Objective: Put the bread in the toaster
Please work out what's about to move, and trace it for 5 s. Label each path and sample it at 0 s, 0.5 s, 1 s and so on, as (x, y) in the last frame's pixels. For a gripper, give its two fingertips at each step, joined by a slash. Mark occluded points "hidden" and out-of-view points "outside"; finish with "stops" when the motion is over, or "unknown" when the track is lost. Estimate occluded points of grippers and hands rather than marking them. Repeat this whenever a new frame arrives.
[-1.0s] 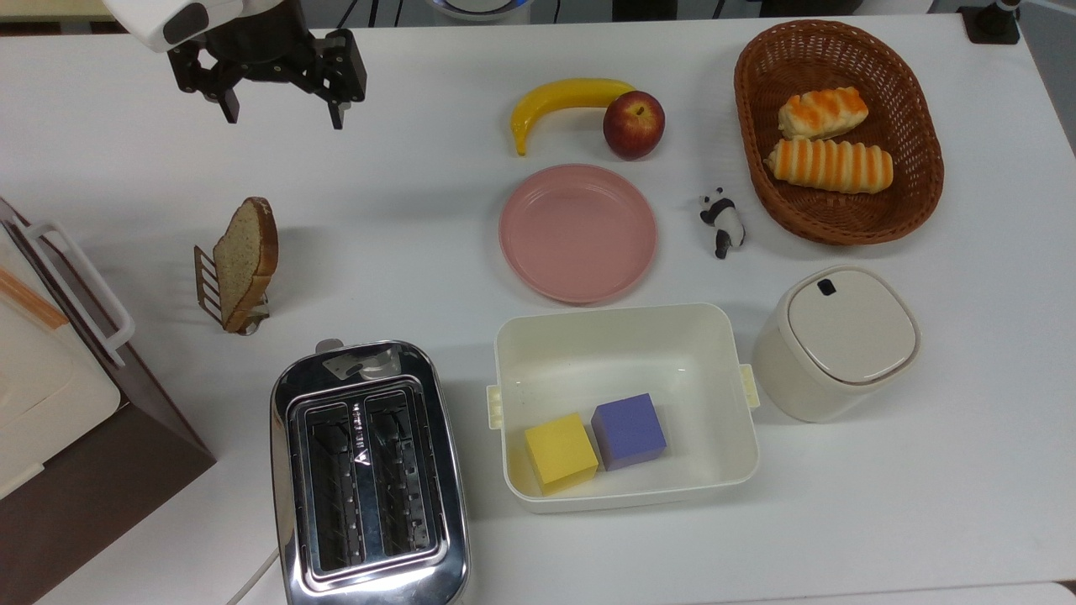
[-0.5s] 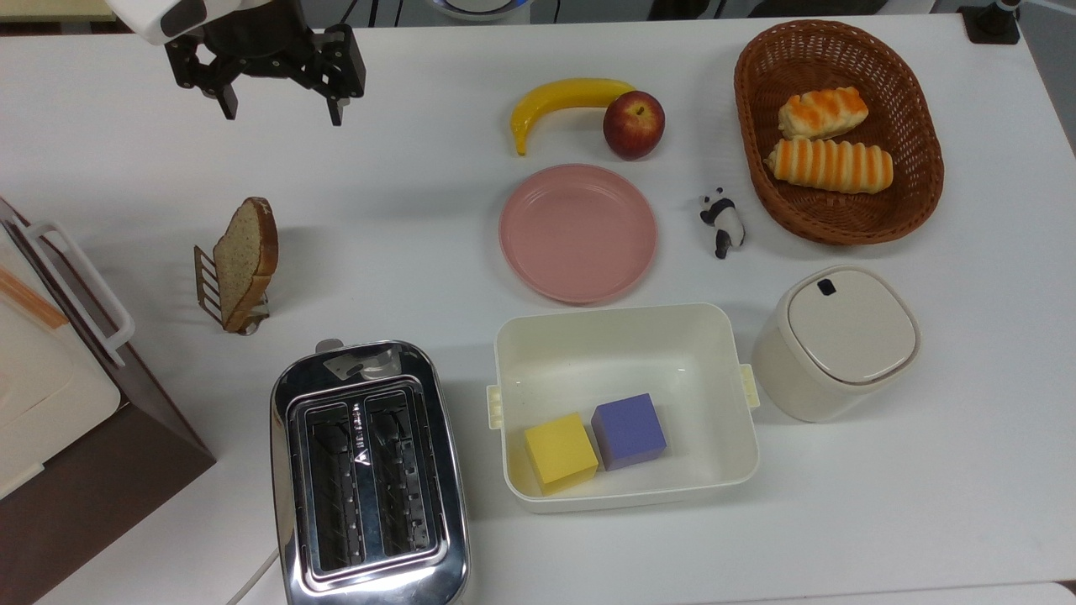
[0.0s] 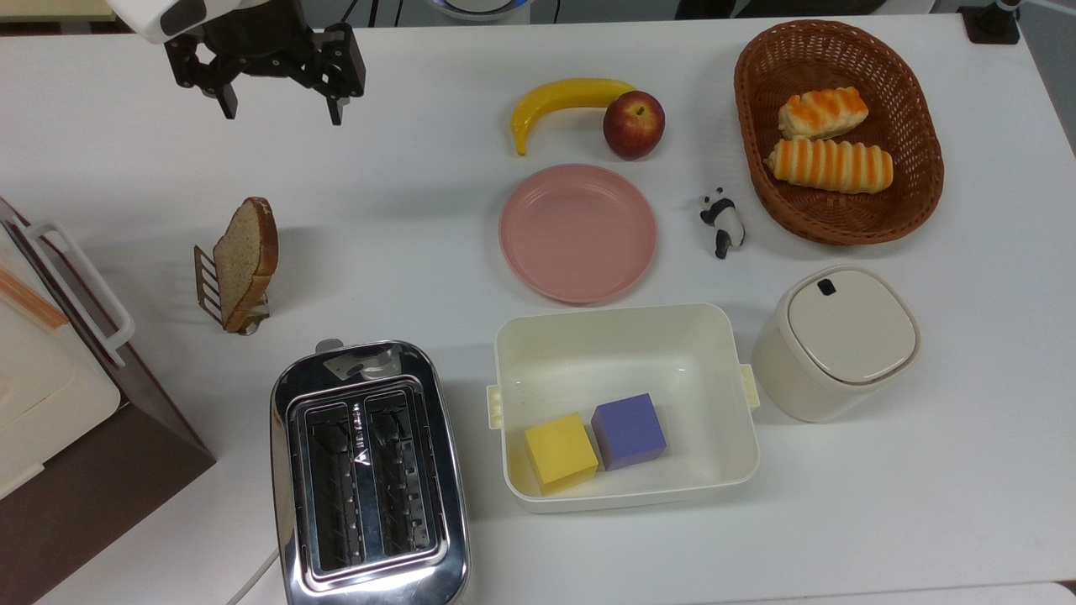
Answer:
slice of bread: (245, 264) (245, 264) (245, 264) (245, 264) (245, 264) (244, 265) (234, 263) (217, 253) (223, 252) (256, 302) (289, 362)
gripper: (237, 111)/(334, 117) (240, 112)/(336, 118) (244, 115)/(340, 120) (229, 149)/(319, 154) (202, 199)/(288, 200) (214, 224)/(291, 221) (249, 229)/(260, 228) (225, 213)/(237, 213) (217, 191)/(227, 192) (251, 241)/(262, 242) (294, 292)/(306, 292)

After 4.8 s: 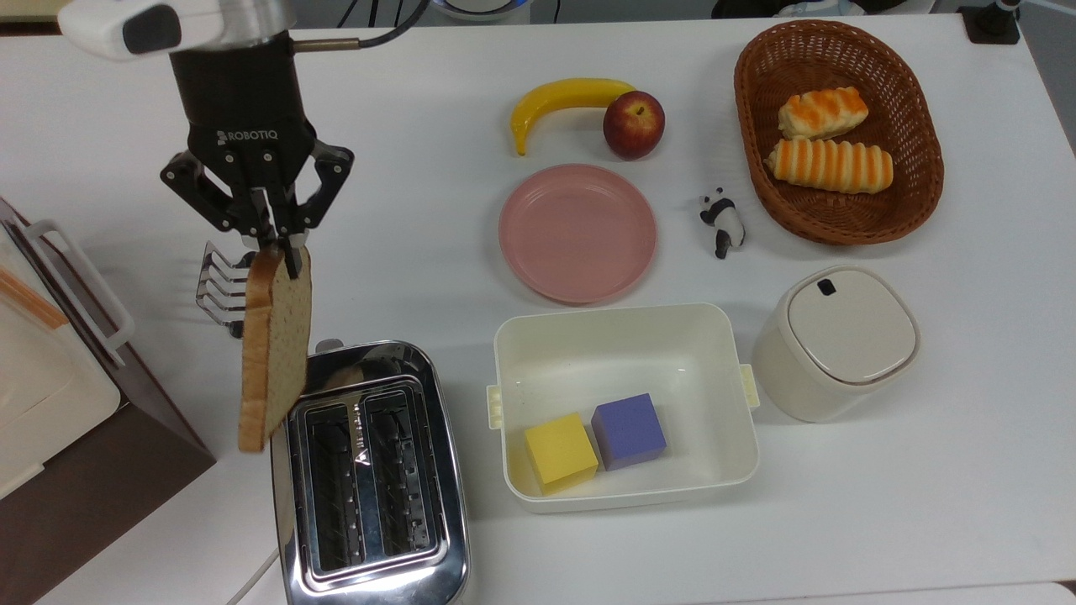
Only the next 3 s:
slice of bread: (274, 343) (308, 386) (327, 415) (338, 456) (341, 471) stops
gripper: (279, 273)/(291, 273) (317, 323)/(329, 322) (325, 345)/(341, 344) (287, 340)/(365, 336) (283, 287)/(386, 279) (285, 191)/(381, 182) (254, 161)/(352, 156)

